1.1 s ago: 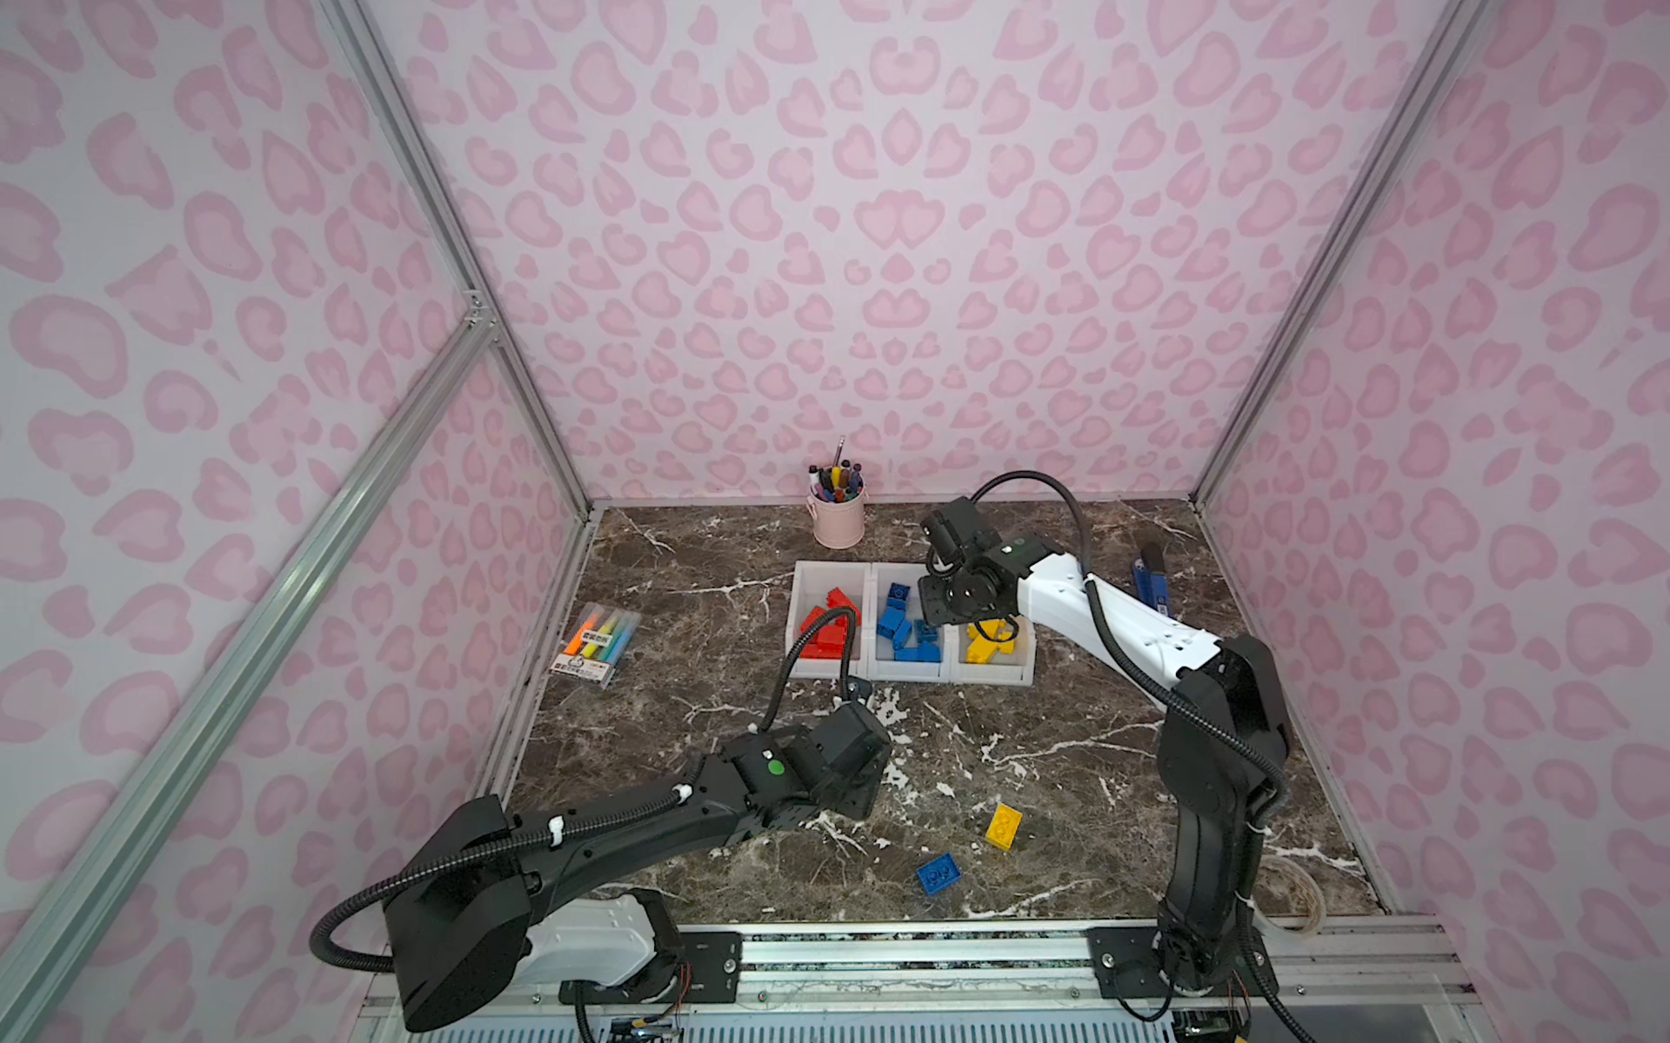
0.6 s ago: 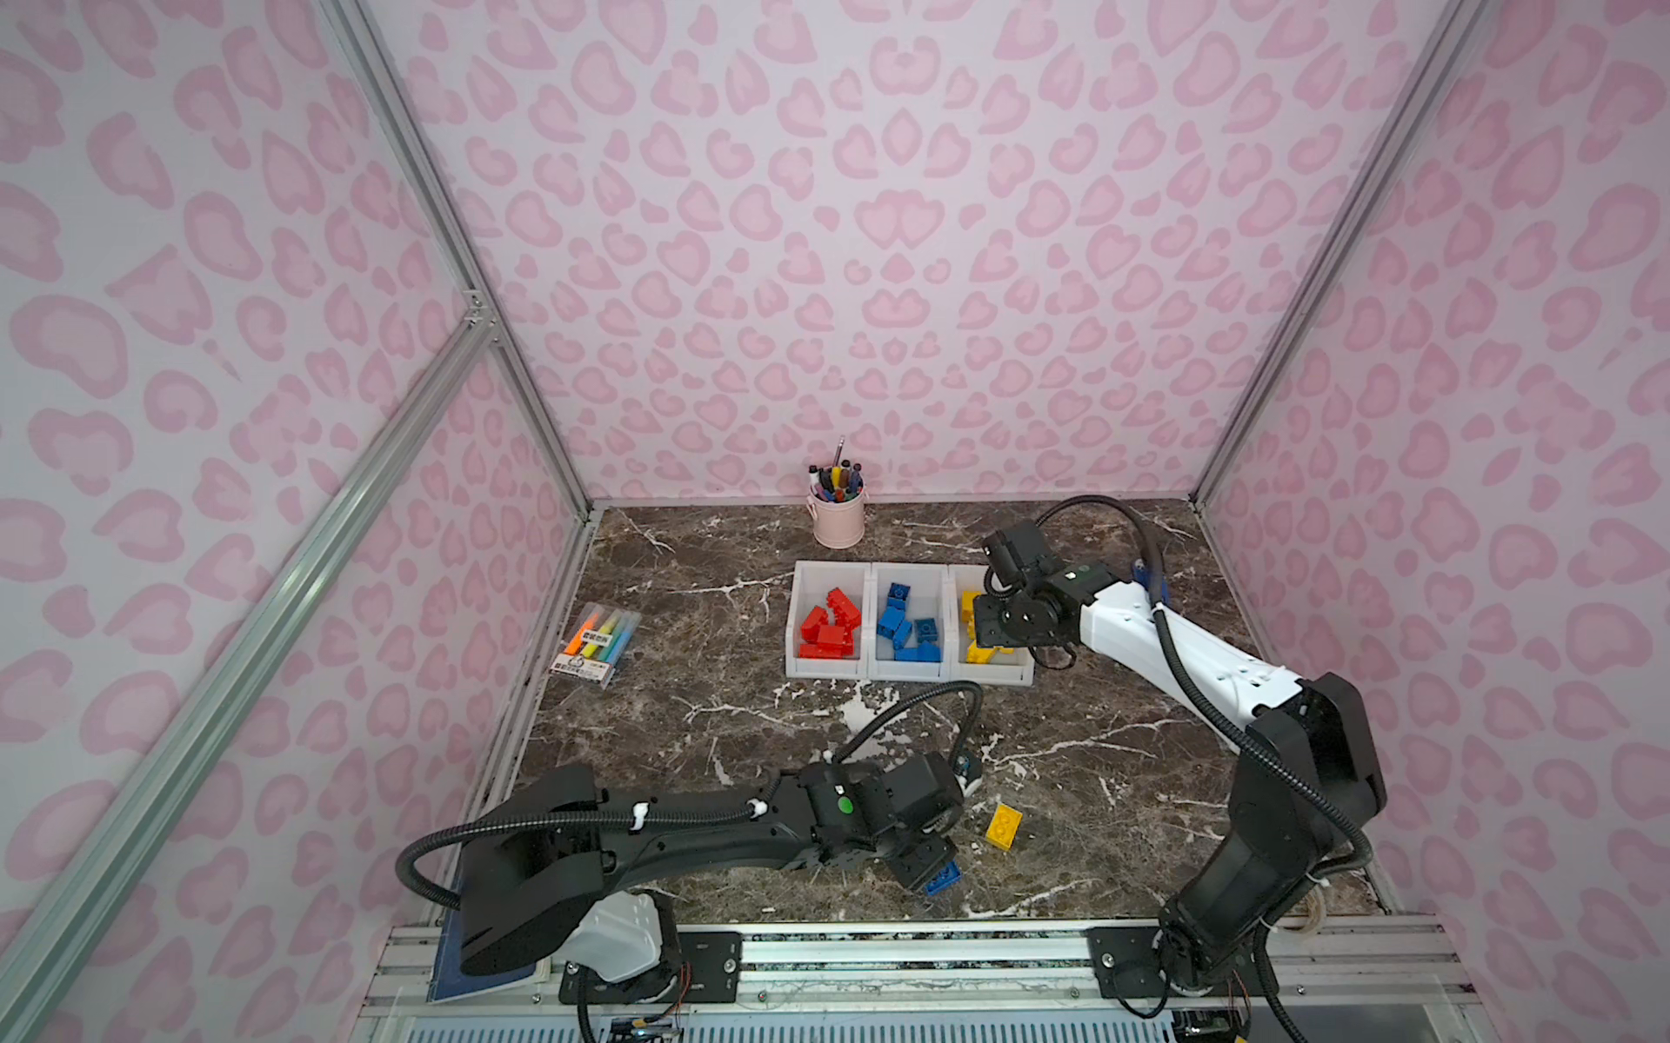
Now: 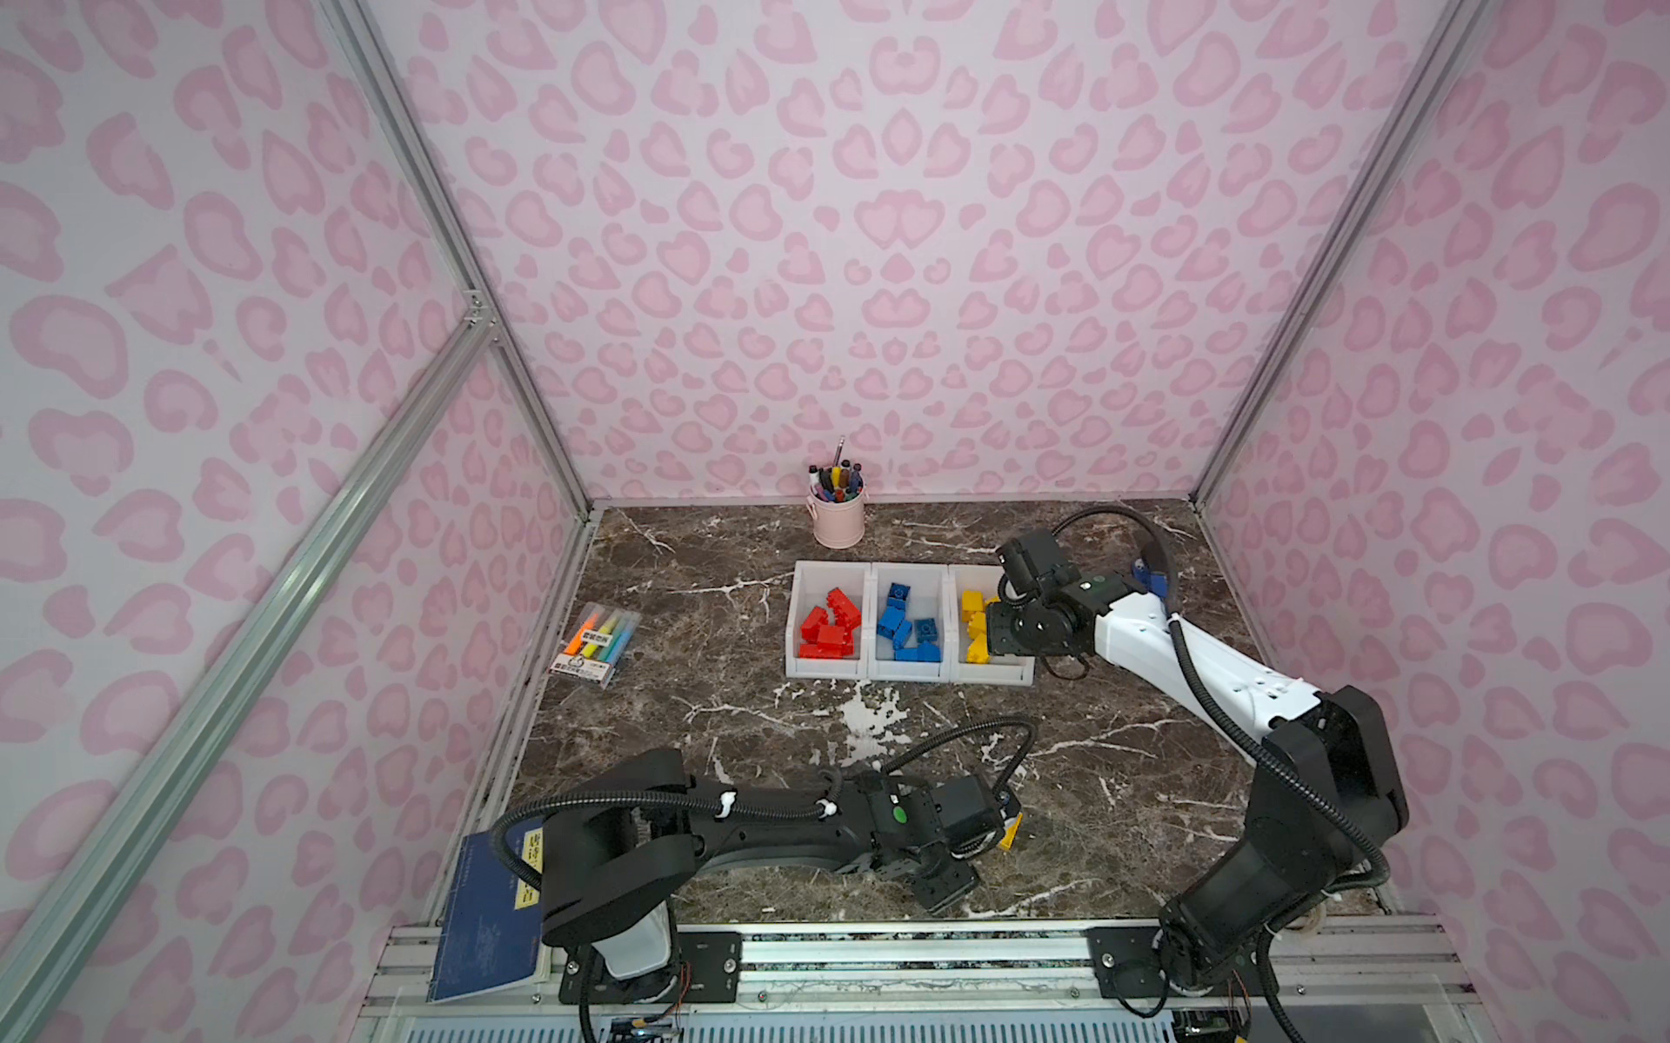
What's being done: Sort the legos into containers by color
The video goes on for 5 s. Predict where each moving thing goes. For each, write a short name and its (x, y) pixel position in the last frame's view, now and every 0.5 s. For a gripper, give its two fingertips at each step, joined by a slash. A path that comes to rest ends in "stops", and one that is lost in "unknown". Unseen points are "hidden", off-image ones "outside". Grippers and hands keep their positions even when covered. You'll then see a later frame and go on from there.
yellow lego brick: (1002, 827) hidden (1002, 827) (1002, 827) (1002, 827) (1002, 827) (1002, 827) (1003, 827) (1006, 831) (1003, 797) (989, 657)
robot's left gripper: (939, 843)/(963, 888) (942, 855)/(958, 884) (943, 836)/(956, 858) (926, 652)/(942, 666) (902, 594)/(928, 607) (892, 591)/(926, 605) (864, 607)/(900, 620) (843, 631)/(880, 643) (835, 643)/(872, 654) (827, 645)/(865, 656) (806, 663)/(846, 670)
robot's right gripper: (990, 635)/(1029, 635) (992, 636)/(1030, 635) (1001, 637)/(1039, 638) (1023, 634)/(1062, 636) (1033, 652)/(1076, 656) (1023, 706)/(1067, 708) (992, 790)/(1037, 790) (985, 814)/(1027, 815) (993, 817)/(1019, 818) (992, 803)/(1014, 804) (988, 626)/(1007, 627)

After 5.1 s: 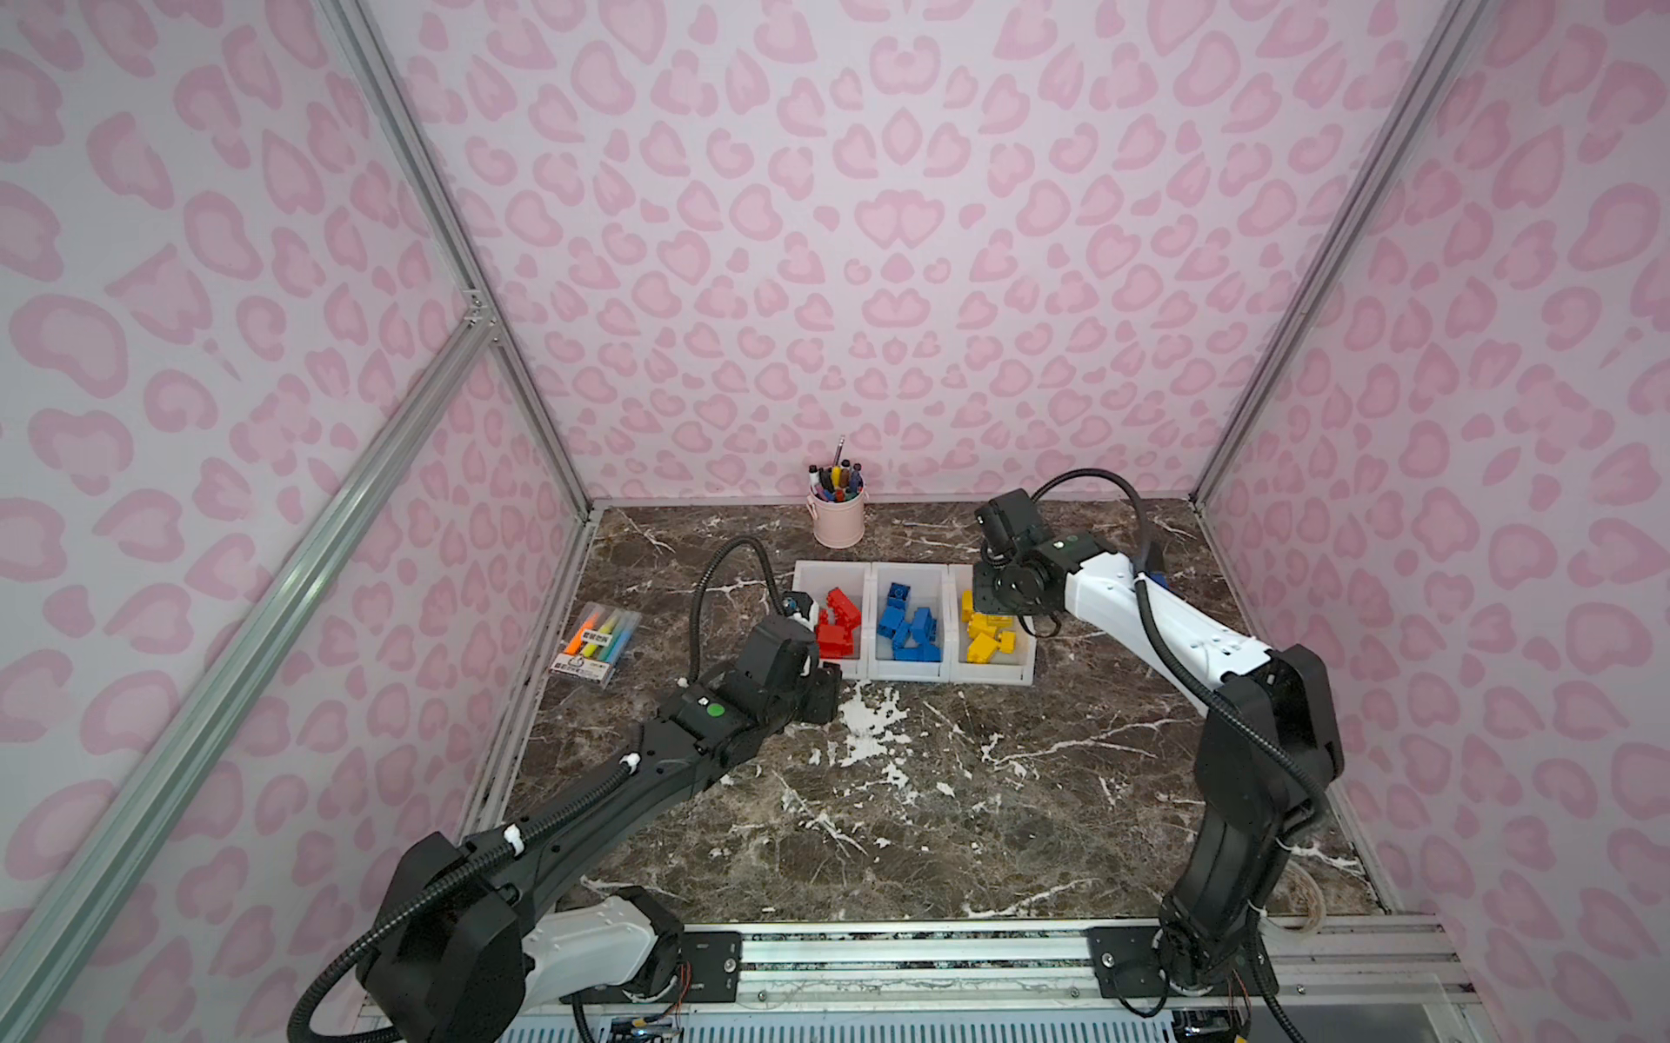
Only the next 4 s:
robot's left gripper: (800, 670)/(840, 676) (787, 683)/(828, 687) (782, 679)/(823, 683) (707, 665)/(769, 660) (614, 689)/(683, 666) (627, 658)/(691, 642) (636, 648)/(699, 638) (638, 644)/(701, 635) unknown
robot's right gripper: (986, 596)/(1004, 596) (979, 594)/(1022, 592) (986, 589)/(1030, 587) (1035, 603)/(1082, 604) (1088, 623)/(1158, 632) (1098, 647)/(1168, 656) (1118, 633)/(1187, 646) (1115, 630)/(1183, 643) unknown

